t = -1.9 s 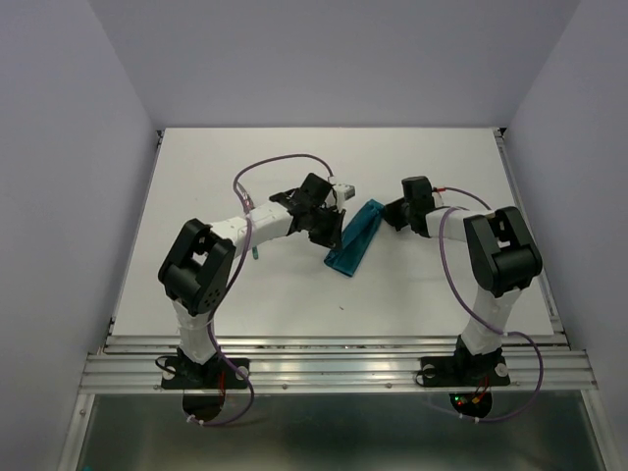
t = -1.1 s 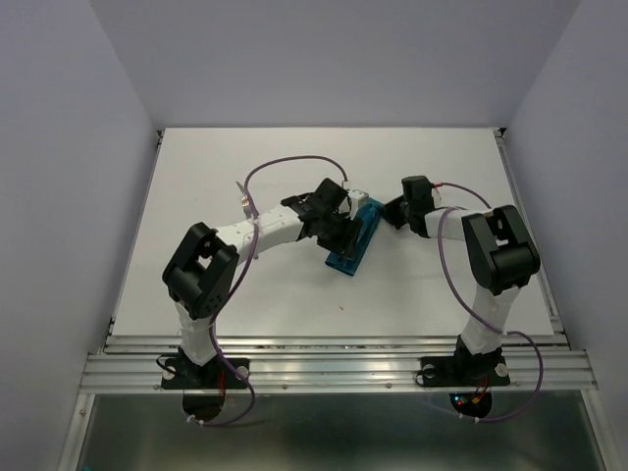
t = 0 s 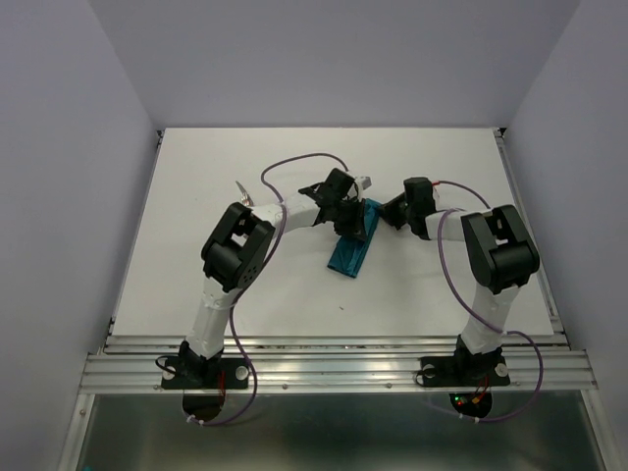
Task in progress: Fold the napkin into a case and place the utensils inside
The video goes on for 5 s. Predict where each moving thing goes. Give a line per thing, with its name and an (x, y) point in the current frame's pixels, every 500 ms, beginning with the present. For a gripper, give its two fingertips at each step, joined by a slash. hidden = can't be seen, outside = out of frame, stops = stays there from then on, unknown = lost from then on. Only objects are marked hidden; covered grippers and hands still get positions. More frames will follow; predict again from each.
robot's left gripper: (366, 239)/(366, 239) (367, 243)/(367, 243) (369, 244)/(369, 244) (370, 244)/(370, 244) (370, 244)/(370, 244) (371, 244)/(371, 244) (370, 244)/(370, 244) (370, 245)/(370, 245) (372, 225)/(374, 226) (369, 226)/(369, 226) (364, 229)/(364, 229)
robot's right gripper: (378, 210)/(379, 212) (376, 208)/(386, 221) (380, 216)/(393, 230) (390, 220)/(402, 234) (378, 214)/(393, 229) (368, 216)/(380, 227) (365, 213)/(382, 227) (373, 221)/(378, 224) (373, 221)/(379, 225) (375, 215)/(382, 221) (380, 217)/(383, 220)

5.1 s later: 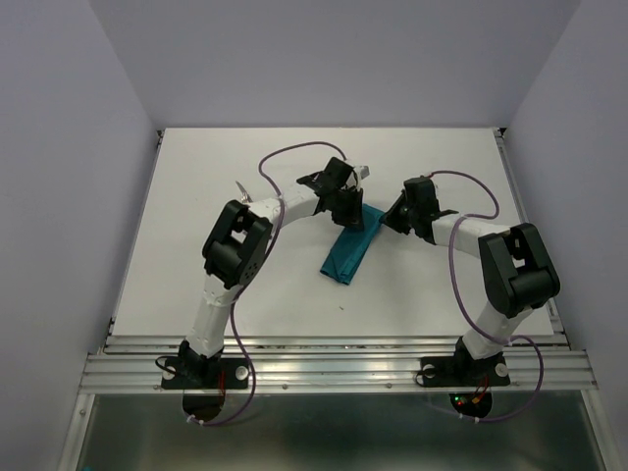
robot's left gripper: (363, 229)/(363, 229) (365, 221)/(371, 222) (367, 224)/(378, 227) (369, 226)/(370, 226) (369, 227)/(371, 227) (363, 217)/(383, 223) (368, 219)/(381, 224) (369, 225)/(372, 226) (371, 230)/(371, 230) (371, 225)/(371, 225) (365, 222)/(365, 222)
robot's right gripper: (382, 218)/(383, 219) (382, 219)/(383, 220) (382, 219)/(383, 220) (382, 220)/(382, 220) (381, 218)/(386, 222) (391, 217)/(397, 222) (398, 218)/(404, 224) (398, 218)/(404, 224) (395, 219)/(401, 225) (390, 221)/(397, 226) (385, 224)/(392, 227)

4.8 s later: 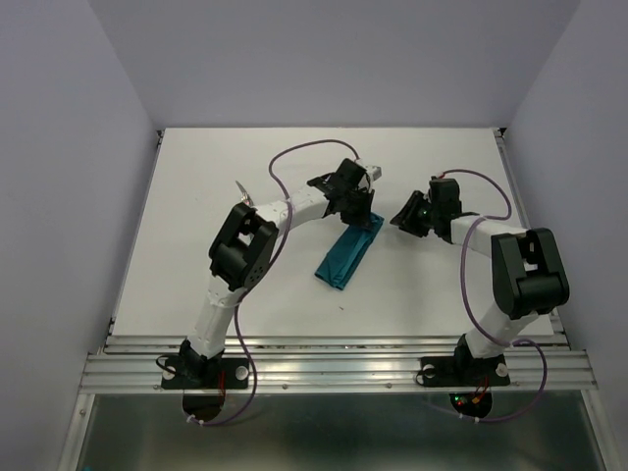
robot's left gripper: (370, 227)/(370, 227) (362, 223)/(362, 223) (364, 222)/(364, 222) (365, 221)/(365, 221) (364, 221)/(364, 221) (363, 225)/(363, 225) (359, 231)/(359, 231) (354, 235)/(354, 235) (359, 234)/(359, 234) stops
robot's right gripper: (390, 222)/(397, 226) (367, 227)/(375, 228) (365, 229)/(372, 229) (367, 228)/(372, 228) (370, 228)/(373, 227) (372, 225)/(372, 225) stops

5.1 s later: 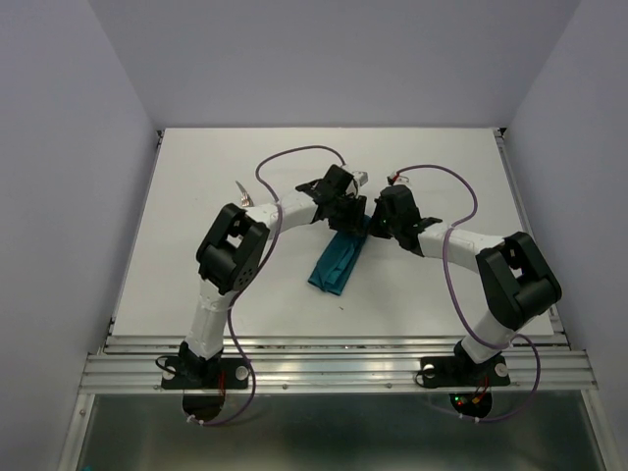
robot's left gripper: (353, 232)/(364, 234) (355, 227)/(355, 227) (359, 226)/(359, 226) (367, 227)/(367, 227) (370, 232)/(370, 232) (366, 233)/(366, 233) (366, 227)/(366, 227) (370, 233)/(370, 233) (375, 232)/(375, 232) (370, 233)/(370, 233) (362, 230)/(362, 230)

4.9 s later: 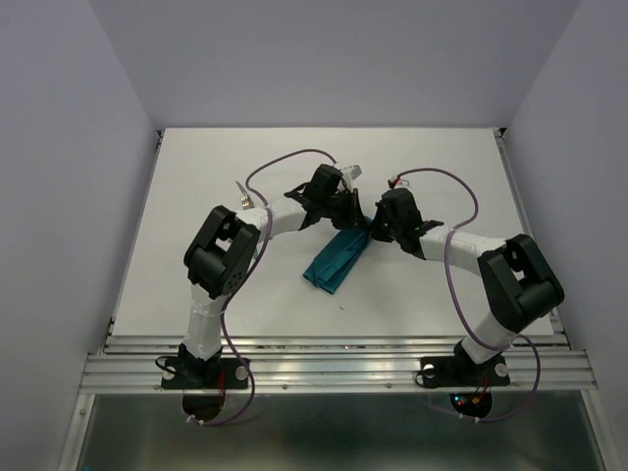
teal folded napkin: (339, 255) (339, 255) (342, 256) (346, 258) (353, 260) (354, 260) (355, 260) (356, 259) (359, 257) stops
robot's left gripper: (368, 228)/(368, 228) (353, 233)/(353, 233) (361, 240)/(361, 240) (364, 242)/(364, 242) (369, 244)/(369, 244) (370, 245)/(370, 245) (370, 243)/(370, 243) (373, 240)/(373, 240) (376, 237)/(376, 237) (367, 235)/(370, 235) (357, 236)/(368, 240)
robot's right gripper: (370, 228)/(370, 228) (369, 228)/(369, 228) (369, 229)/(369, 229) (370, 232)/(370, 232) (374, 234)/(374, 234) (374, 223)/(382, 225) (384, 238)/(396, 243) (371, 265)/(380, 271) (369, 267)/(370, 268) stops

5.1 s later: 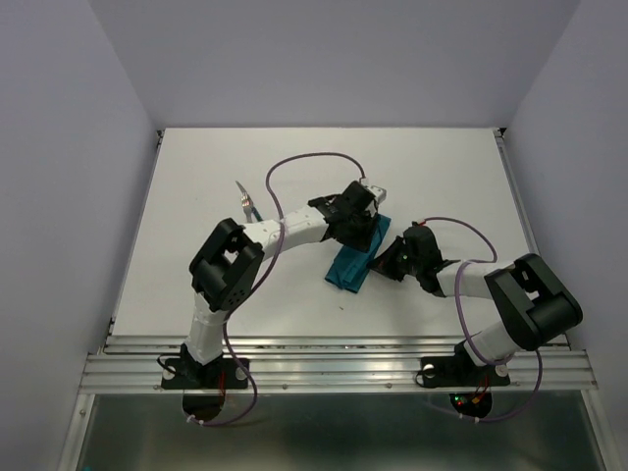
robot's left gripper: (357, 244)/(369, 248) (352, 257)/(364, 264) (353, 259)/(363, 266) (353, 262)/(360, 267) (357, 263)/(357, 263) (358, 263)/(358, 263) (364, 261)/(364, 261) (366, 261)/(366, 261) stops
robot's right gripper: (369, 263)/(369, 263) (369, 263)/(369, 263) (368, 263)/(368, 263) (368, 263)/(368, 263) (369, 262)/(369, 262) (369, 262)/(369, 262) (368, 260)/(368, 260) (369, 259)/(369, 259) (370, 253)/(379, 261) (374, 252)/(382, 261) (375, 250)/(377, 252)

